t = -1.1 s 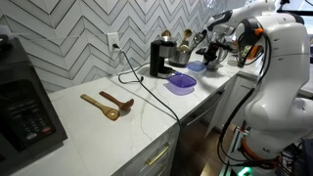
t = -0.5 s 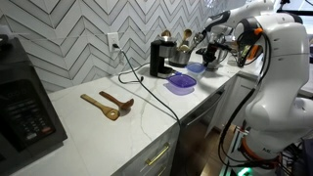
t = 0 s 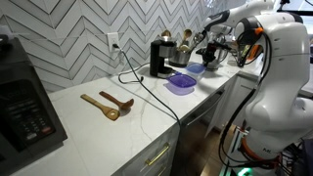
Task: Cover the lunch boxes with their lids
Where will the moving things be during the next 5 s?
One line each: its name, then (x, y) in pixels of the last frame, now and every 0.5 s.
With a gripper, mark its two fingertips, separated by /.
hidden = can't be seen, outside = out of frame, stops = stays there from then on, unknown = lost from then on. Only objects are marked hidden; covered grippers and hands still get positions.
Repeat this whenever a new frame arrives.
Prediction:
gripper: (206, 67)/(205, 67) (206, 65)/(205, 64) (208, 65)/(207, 65) (207, 67)/(206, 67) (206, 67)/(205, 67) (206, 68)/(205, 68) (206, 68)/(206, 68) (206, 69)/(205, 69) (206, 69)/(204, 68) (208, 66)/(202, 65) (207, 60)/(200, 58)

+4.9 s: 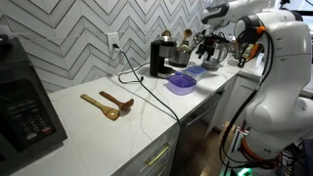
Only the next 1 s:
gripper: (208, 61)/(200, 59) (208, 56)/(200, 54) (213, 53)/(203, 53)

